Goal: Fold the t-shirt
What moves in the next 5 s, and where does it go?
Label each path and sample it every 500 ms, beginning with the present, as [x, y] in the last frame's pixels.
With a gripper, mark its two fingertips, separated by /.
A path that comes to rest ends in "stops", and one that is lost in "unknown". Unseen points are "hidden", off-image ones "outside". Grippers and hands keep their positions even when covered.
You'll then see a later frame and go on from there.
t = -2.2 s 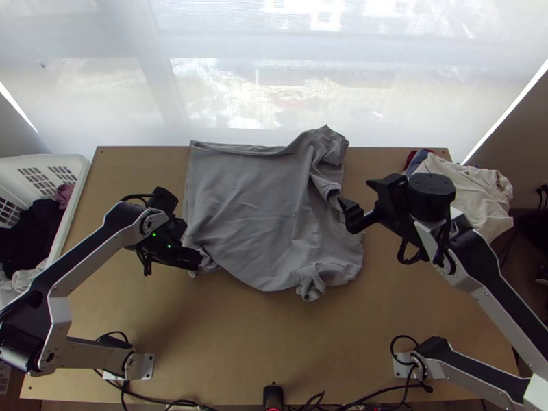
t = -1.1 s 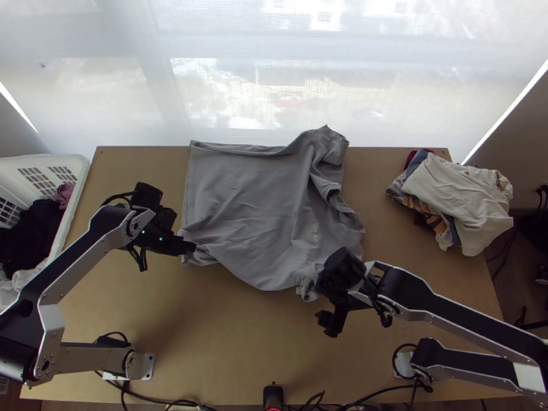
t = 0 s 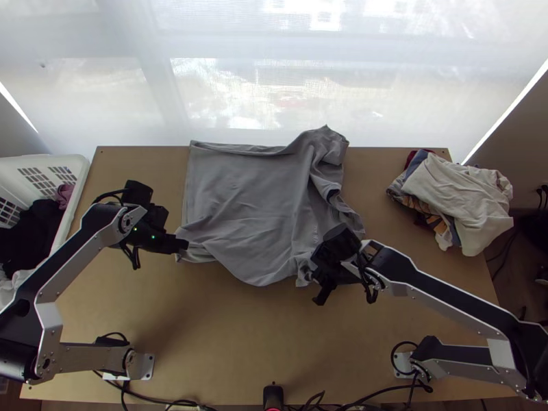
gray t-shirt: [271, 210] [270, 222] [268, 235] [267, 248] [267, 262] [266, 267] stops
robot's left gripper: [177, 251]/[177, 251] [167, 257]/[167, 257] [147, 278]/[147, 278] [136, 316]/[136, 316] [132, 307]/[149, 319] [137, 232]/[161, 238] [167, 180]/[189, 181] [176, 181]/[187, 181] [182, 186]/[185, 187] [173, 186]/[177, 186] [174, 188]/[179, 188]
robot's right gripper: [311, 277]/[311, 277] [326, 283]/[326, 283] [341, 327]/[341, 327] [355, 362]/[355, 362] [340, 368]/[342, 345] [326, 313]/[339, 286] [314, 273]/[331, 253] [312, 266]/[330, 247] [316, 251]/[335, 234] stops

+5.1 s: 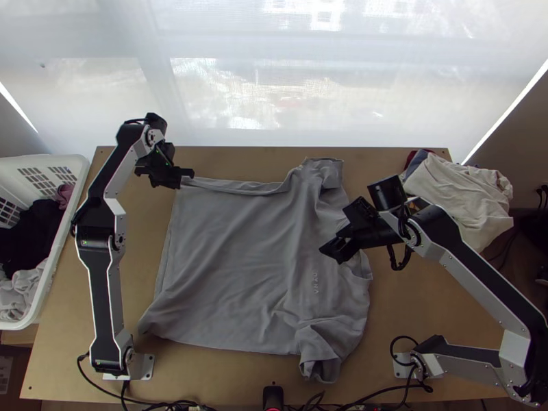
robot's left gripper: [174, 188]/[179, 188] [177, 189]/[182, 189] [180, 190]/[180, 190] [178, 182]/[178, 182] [174, 180]/[174, 180] [172, 181]/[172, 181] [171, 181]/[171, 181] [170, 181]/[170, 181] [168, 180]/[168, 180] [159, 180]/[159, 180] [163, 186]/[163, 186]
robot's right gripper: [316, 252]/[335, 235] [316, 254]/[335, 237] [315, 252]/[334, 236] [313, 236]/[333, 221] [320, 195]/[341, 185] [327, 173]/[349, 166] [338, 160]/[339, 160] [342, 152]/[342, 152] [340, 150]/[340, 150] [343, 141]/[343, 141] [347, 138]/[347, 138]

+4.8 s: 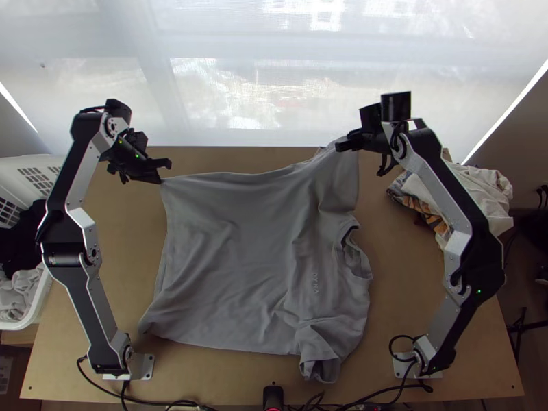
gray t-shirt: [264, 259] [265, 260] [265, 265] [265, 271] [263, 275] [262, 278] [261, 281] [261, 283] stops
robot's left gripper: [160, 183]/[160, 183] [168, 195]/[168, 195] [171, 213]/[171, 213] [170, 219]/[170, 219] [164, 220]/[164, 220] [163, 229]/[163, 229] [159, 236]/[159, 236] [157, 241]/[157, 241] [156, 249]/[156, 249] [155, 257]/[155, 257] [148, 269]/[164, 270]
robot's right gripper: [345, 136]/[346, 136] [350, 147]/[350, 147] [353, 169]/[353, 169] [360, 184]/[360, 184] [361, 204]/[361, 204] [358, 240]/[358, 239] [359, 262]/[359, 262] [360, 276]/[360, 276] [360, 286]/[361, 285] [361, 293]/[361, 293] [348, 295]/[372, 279]

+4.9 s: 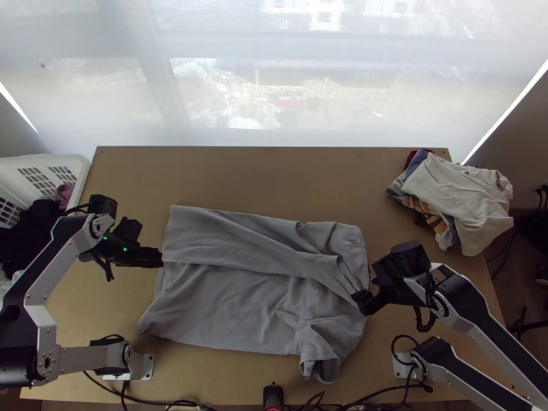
gray t-shirt: [260, 285] [260, 285] [260, 285] [260, 285] [260, 285] [260, 285] [260, 284] [260, 284] [260, 281] [258, 275] [256, 268]
robot's left gripper: [149, 265]/[163, 266] [148, 287]/[164, 291] [143, 301]/[158, 310] [151, 317]/[154, 318] [155, 314]/[155, 314] [155, 305]/[155, 305] [156, 303]/[156, 303] [156, 302]/[156, 302] [155, 299]/[155, 299] [152, 297]/[152, 297] [149, 280]/[149, 280]
robot's right gripper: [349, 298]/[371, 282] [347, 283]/[373, 266] [346, 281]/[372, 264] [339, 290]/[363, 268] [345, 348]/[353, 311] [335, 364]/[338, 328] [329, 374]/[332, 341] [326, 363]/[326, 352] [322, 339]/[322, 338] [329, 310]/[329, 310] [337, 292]/[337, 291]

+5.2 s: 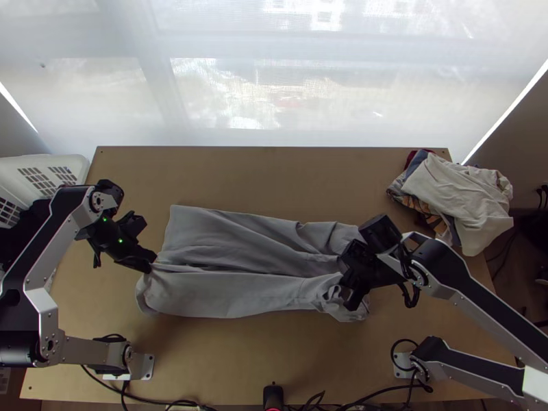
gray t-shirt: [256, 265] [256, 259] [258, 255] [260, 251] [262, 247] stops
robot's left gripper: [149, 274]/[149, 274] [152, 256]/[152, 256] [157, 235]/[157, 235] [160, 217]/[160, 217] [167, 207]/[167, 207] [174, 204]/[178, 205] [163, 218]/[182, 223] [158, 234]/[177, 239] [159, 233]/[178, 238] [166, 236]/[184, 239] [180, 241]/[192, 241]
robot's right gripper: [338, 284]/[338, 284] [337, 259]/[337, 259] [338, 242]/[338, 242] [340, 219]/[340, 219] [345, 209]/[345, 209] [339, 223]/[350, 214] [334, 212]/[356, 196] [304, 233]/[325, 211] [298, 260]/[315, 236] [300, 271]/[316, 248] [304, 271]/[321, 250]

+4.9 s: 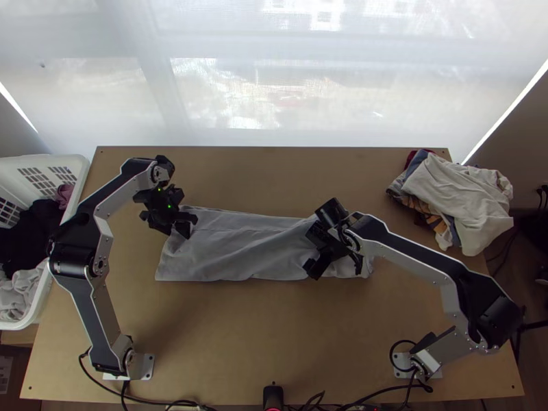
gray t-shirt: [264, 246] [264, 244] [267, 240] [281, 237] [297, 235] [312, 237] [320, 238] [323, 239] stops
robot's left gripper: [177, 240]/[191, 241] [191, 237]/[192, 237] [198, 213]/[199, 213] [233, 204]/[234, 204] [268, 201]/[268, 201] [305, 206]/[306, 206] [333, 210]/[334, 211] [351, 229]/[352, 229] [360, 227]/[361, 229] [330, 209]/[347, 229] [254, 192]/[273, 205]
robot's right gripper: [304, 271]/[320, 249] [305, 271]/[322, 250] [306, 272]/[324, 252] [310, 262]/[329, 242] [324, 234]/[347, 212] [352, 216]/[380, 198] [362, 214]/[391, 198] [363, 216]/[392, 200] [363, 219]/[392, 203] [357, 221]/[384, 205] [307, 213]/[329, 193]

